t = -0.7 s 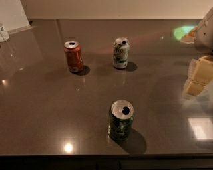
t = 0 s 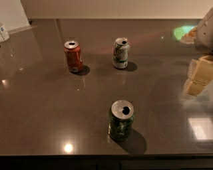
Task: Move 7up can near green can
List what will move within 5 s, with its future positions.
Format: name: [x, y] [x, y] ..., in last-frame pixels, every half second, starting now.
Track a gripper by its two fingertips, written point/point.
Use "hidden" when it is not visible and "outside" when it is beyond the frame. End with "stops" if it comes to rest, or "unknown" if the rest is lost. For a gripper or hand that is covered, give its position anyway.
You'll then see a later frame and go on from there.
white 7up can: [121, 53] [121, 53] [121, 53] [121, 53] [121, 53] [121, 53] [120, 52] [120, 51] [119, 51] [119, 52] [125, 56]
robot gripper: [187, 96]/[182, 41] [167, 88]/[170, 39] [147, 80]/[157, 38] [131, 72]/[147, 36] [123, 66]/[141, 35] [117, 62]/[135, 36] [116, 57]/[128, 38] [114, 52]/[122, 40] [113, 50]/[119, 40] [113, 51]/[119, 40] [120, 56]/[125, 43]

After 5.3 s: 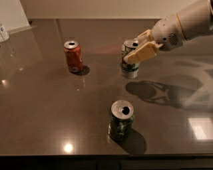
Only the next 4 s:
white 7up can: [130, 59] [142, 70] [150, 77] [155, 82] [154, 85] [152, 95] [152, 102] [151, 106] [150, 105]
robot gripper: [126, 60]/[130, 45] [140, 72]/[141, 52] [150, 81]/[147, 60] [156, 87]/[150, 66] [155, 90]/[148, 68] [153, 99]/[145, 78] [152, 107]/[144, 85] [152, 111]/[144, 88] [150, 112]/[142, 88]

